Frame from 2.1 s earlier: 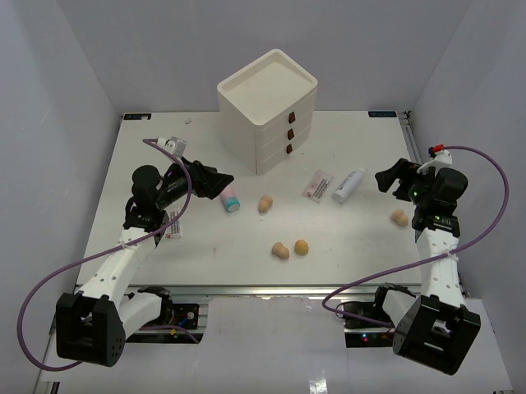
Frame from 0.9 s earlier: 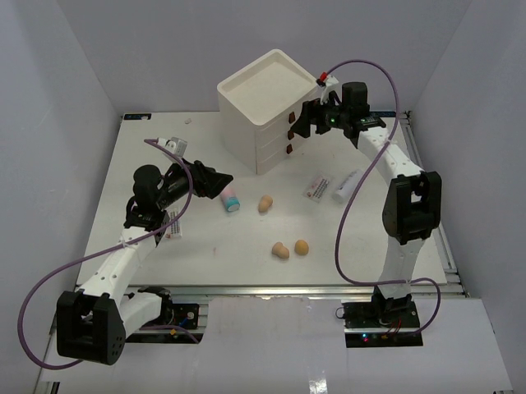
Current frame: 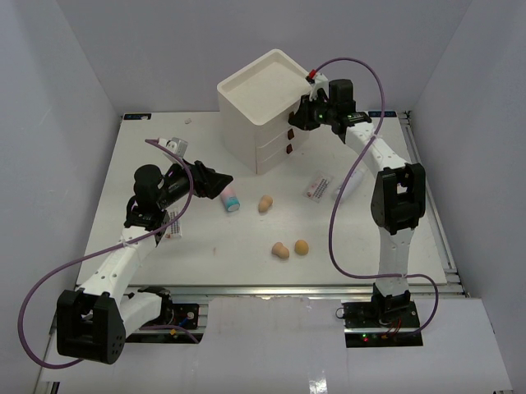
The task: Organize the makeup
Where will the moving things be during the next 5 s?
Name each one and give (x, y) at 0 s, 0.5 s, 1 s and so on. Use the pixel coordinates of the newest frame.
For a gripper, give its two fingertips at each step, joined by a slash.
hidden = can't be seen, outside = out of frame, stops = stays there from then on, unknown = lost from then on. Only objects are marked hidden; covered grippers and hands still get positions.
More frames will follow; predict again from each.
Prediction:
white drawer with brown tab: (275, 107) (275, 107) (275, 107) (275, 107) (275, 107) (279, 111) (296, 125) stops
robot's left gripper: (216, 170)/(232, 177) (215, 170)/(232, 177) (216, 170)/(232, 177) (216, 171)/(232, 177) (216, 171)/(232, 177) (216, 171)/(232, 177) (216, 171)/(233, 177) (223, 176)/(239, 183) (238, 186)/(253, 192) (245, 196)/(260, 200) (254, 200)/(268, 204)
robot's right gripper: (290, 122)/(291, 122) (301, 133)/(301, 133) (298, 133)/(313, 125) (285, 124)/(300, 115) (289, 120)/(292, 118) (293, 122)/(293, 121) (313, 138)/(314, 137) (306, 146)/(322, 136) (322, 179)/(335, 160) (337, 216)/(348, 194) (338, 214)/(350, 193)

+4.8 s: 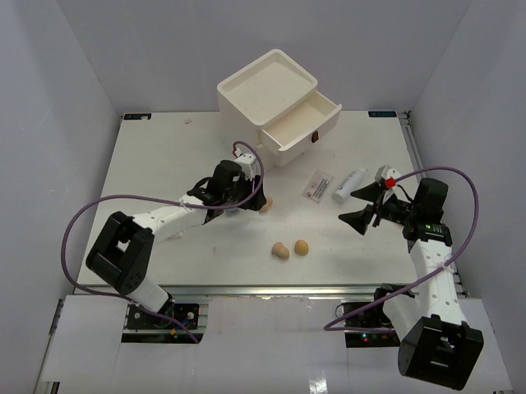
beige egg-shaped makeup sponge: (265, 204) (265, 204) (265, 204) (272, 183) hidden hidden (308, 124) (303, 128) stops
orange makeup sponge: (302, 247) (302, 247) (302, 247) (302, 247) (302, 247) (302, 247) (302, 247) (302, 247) (299, 243) (297, 227) (309, 127)
robot's left gripper: (251, 197)/(266, 201) (254, 200)/(267, 203) (265, 202)/(267, 202) (268, 189)/(270, 190) (300, 115)/(302, 116) (302, 119)/(313, 125) (296, 119)/(314, 129) (222, 166)/(246, 181) (211, 186)/(236, 198) (215, 189)/(239, 202) (217, 190)/(241, 204)
robot's right gripper: (338, 214)/(350, 193) (339, 214)/(350, 193) (339, 214)/(350, 193) (339, 213)/(351, 193) (340, 213)/(351, 192) (340, 213)/(352, 192) (338, 217)/(348, 194) (307, 263)/(301, 237) (300, 251)/(297, 235) (297, 232)/(297, 229) (304, 130)/(306, 127)

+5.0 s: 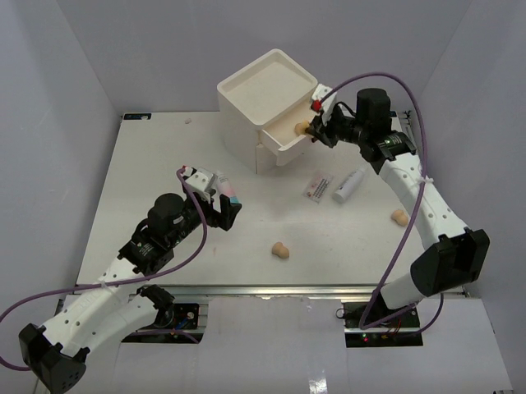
orange makeup sponge: (309, 127) hidden (298, 111) (286, 117) (282, 118) (286, 117) (288, 118) (288, 118) hidden (287, 118) (287, 118)
beige gourd-shaped makeup sponge: (280, 250) (280, 250) (280, 250) (280, 250) (280, 250) (283, 243) (289, 177) (289, 132) (281, 129) (273, 127) (270, 125)
robot's left gripper: (217, 190)/(241, 204) (227, 196)/(248, 212) (245, 210)/(260, 228) (264, 235)/(272, 242) (273, 242)/(289, 248) (284, 245)/(284, 245) (294, 169)/(294, 169) (290, 109)/(290, 109) (281, 118)/(294, 120) (269, 131)/(286, 135) (239, 166)/(259, 177)
robot's right gripper: (304, 130)/(306, 127) (304, 121)/(317, 114) (306, 129)/(325, 112) (312, 215)/(319, 191) (322, 213)/(331, 190) (328, 210)/(338, 187) (331, 208)/(342, 185) (332, 208)/(343, 186) (332, 209)/(344, 186) (336, 205)/(349, 184) (353, 198)/(371, 185)

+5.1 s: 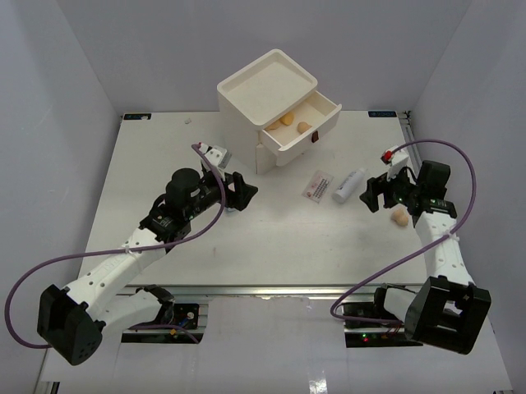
beige egg-shaped makeup sponge: (304, 127) (304, 127) (304, 127) (304, 127) (304, 127) (304, 127) (306, 126) (312, 121) (318, 115) hidden (311, 120)
beige gourd-shaped makeup sponge: (399, 218) (399, 218) (399, 218) (396, 211) (386, 193) (337, 132) (311, 106) (307, 109) (307, 108) (307, 108) (298, 115)
robot's left gripper: (237, 177)/(257, 187) (239, 177)/(259, 190) (242, 180)/(262, 193) (246, 184)/(265, 196) (246, 184)/(265, 196) (238, 183)/(258, 195) (237, 182)/(257, 194) (241, 184)/(260, 198) (276, 185)/(286, 199) (320, 149)/(328, 157) (306, 149)/(321, 167)
robot's right gripper: (361, 196)/(381, 185) (393, 217)/(414, 199) (396, 226)/(412, 208) (401, 220)/(405, 215) (380, 191)/(382, 189) (316, 120)/(318, 118) (306, 114)/(314, 108) (305, 116)/(316, 107) (340, 180)/(342, 177) (365, 173)/(366, 173) (365, 173)/(366, 173)

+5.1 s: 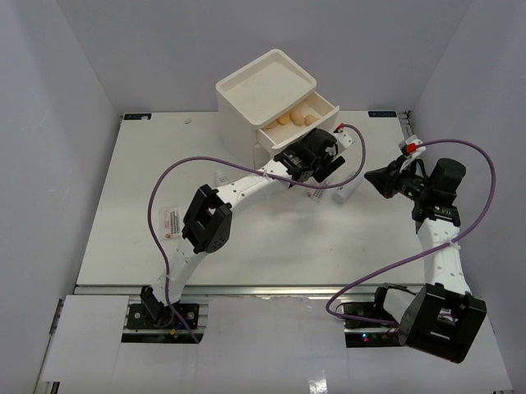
white drawer with brown tab: (293, 125) (280, 114) (270, 107) stops
robot's left gripper: (305, 148)/(321, 166) (288, 126)/(307, 143) (282, 123)/(302, 139) (261, 139)/(284, 154) (230, 178)/(252, 186) (229, 176)/(250, 183) stops
robot's right gripper: (365, 173)/(366, 173) (365, 174)/(366, 173) (363, 175)/(365, 174) (343, 184)/(346, 181) (308, 162)/(320, 152) (285, 150)/(300, 142) (280, 141)/(293, 135) (284, 136)/(284, 136) (300, 153)/(300, 153) (290, 146)/(303, 138) (280, 146)/(292, 138)

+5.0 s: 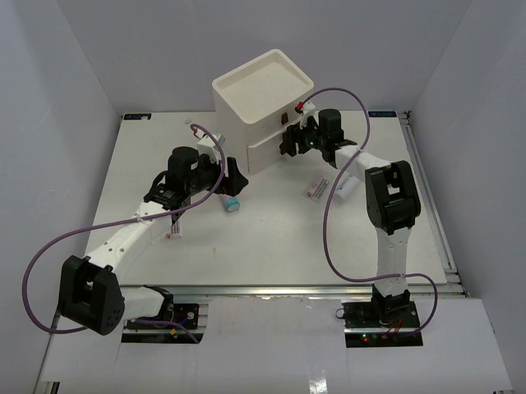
white drawer with brown tab: (271, 124) (271, 124) (282, 136) (288, 143) (292, 146) stops
white cosmetic bottle: (348, 185) (348, 185) (348, 185) (348, 185) (348, 185) (349, 185) (354, 185) (363, 183) (307, 145) (285, 143) (285, 147)
robot's right gripper: (280, 146)/(291, 139) (284, 140)/(286, 139) (295, 153)/(296, 153) (301, 168)/(311, 162) (323, 166)/(337, 157) (343, 181)/(363, 186) (346, 185)/(359, 190) (353, 179)/(364, 182) (305, 155)/(311, 143) (300, 138)/(299, 126) (304, 140)/(302, 119)

